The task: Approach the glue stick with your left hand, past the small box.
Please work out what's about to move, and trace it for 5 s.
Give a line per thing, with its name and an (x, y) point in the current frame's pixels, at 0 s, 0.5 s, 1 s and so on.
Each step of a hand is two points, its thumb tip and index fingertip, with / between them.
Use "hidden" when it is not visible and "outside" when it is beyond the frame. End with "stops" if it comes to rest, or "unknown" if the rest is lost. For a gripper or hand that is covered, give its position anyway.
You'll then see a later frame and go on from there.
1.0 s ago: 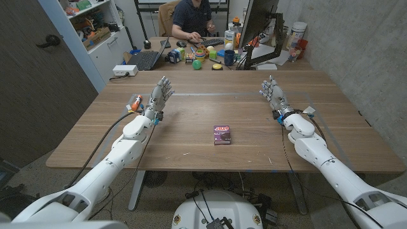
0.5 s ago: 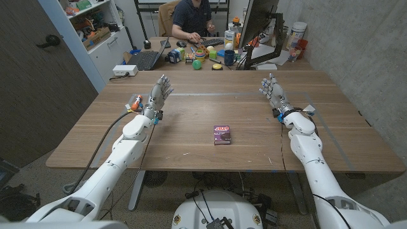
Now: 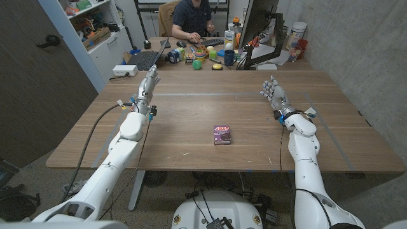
left robot hand: (156, 70)/(155, 65) (147, 61)/(141, 54) (137, 53)/(128, 44) (133, 48)/(120, 33) (133, 52)/(118, 36) (135, 65)/(119, 49) (138, 77)/(123, 63) (142, 87)/(129, 73) (146, 91)/(135, 78) (148, 93)/(136, 80) (149, 95)/(138, 83)

